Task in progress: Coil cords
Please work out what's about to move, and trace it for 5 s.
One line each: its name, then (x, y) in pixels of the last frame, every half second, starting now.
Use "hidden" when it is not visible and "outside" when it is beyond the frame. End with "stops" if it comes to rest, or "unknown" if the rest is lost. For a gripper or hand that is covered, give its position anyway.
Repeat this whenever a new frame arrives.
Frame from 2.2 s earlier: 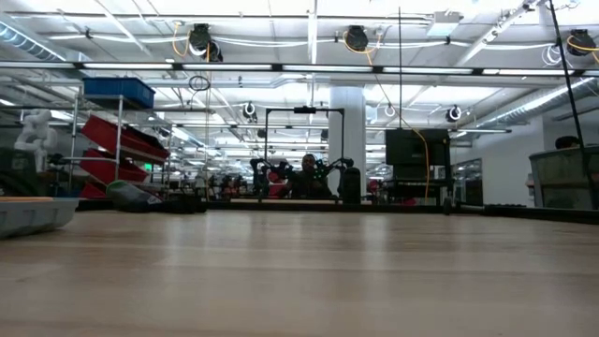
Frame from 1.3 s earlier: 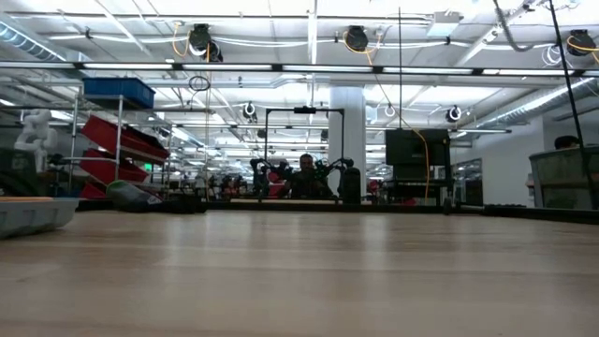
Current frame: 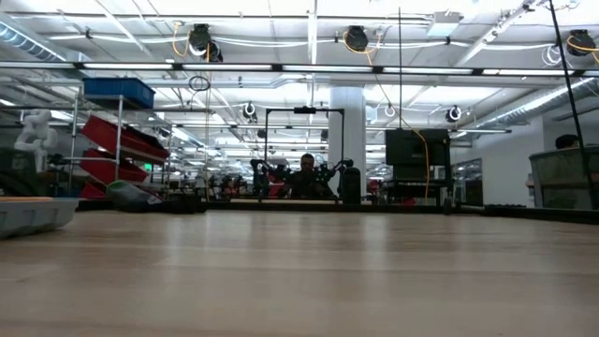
gray cord: hidden (533, 45) (499, 64) (453, 76) (449, 67) hidden hidden hidden hidden hidden hidden

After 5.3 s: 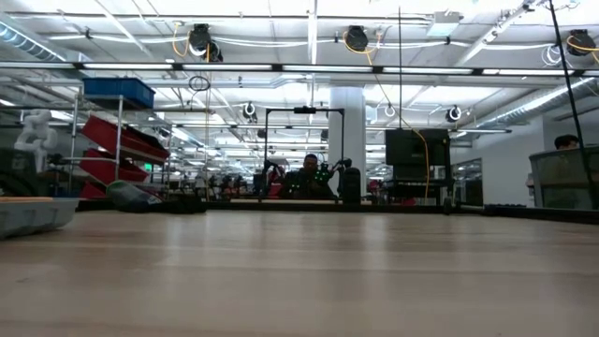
gray cord: hidden (276, 13) (374, 41) hidden hidden hidden hidden hidden hidden hidden hidden

